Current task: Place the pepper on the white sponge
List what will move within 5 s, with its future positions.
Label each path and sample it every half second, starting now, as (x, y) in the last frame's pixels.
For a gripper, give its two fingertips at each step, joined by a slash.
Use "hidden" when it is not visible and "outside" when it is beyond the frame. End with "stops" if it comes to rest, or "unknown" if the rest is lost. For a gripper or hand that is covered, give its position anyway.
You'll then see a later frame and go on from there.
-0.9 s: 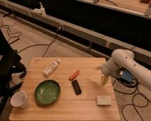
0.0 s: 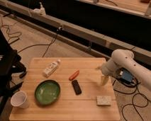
dark gray rectangular block: (76, 87) (76, 87) (76, 87) (76, 87) (76, 87) (76, 87) (76, 87) (76, 87) (77, 87) (79, 84) (79, 84)
robot's right gripper: (100, 86)/(96, 71) (100, 86)/(96, 71) (100, 86)/(96, 71) (100, 84)/(96, 69) (93, 82)/(87, 67) (82, 80)/(75, 67) (83, 80)/(76, 67) (80, 80)/(73, 67) (77, 81)/(70, 69) (74, 78)/(71, 72) (73, 74)/(73, 73)

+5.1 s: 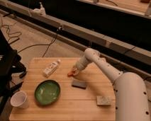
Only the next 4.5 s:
red pepper: (73, 73) (77, 72) (85, 76) (91, 81) (94, 85) (96, 88) (99, 92) (103, 97) (105, 101) (105, 101)
robot's right gripper: (73, 74)/(73, 73) (77, 73)/(77, 72) (86, 77)/(86, 76) (94, 85)/(94, 84) (95, 88)/(95, 87) (96, 90)/(96, 89) (101, 93)/(101, 92) (105, 102)/(104, 94) (108, 108)/(106, 92) (107, 107)/(105, 91)

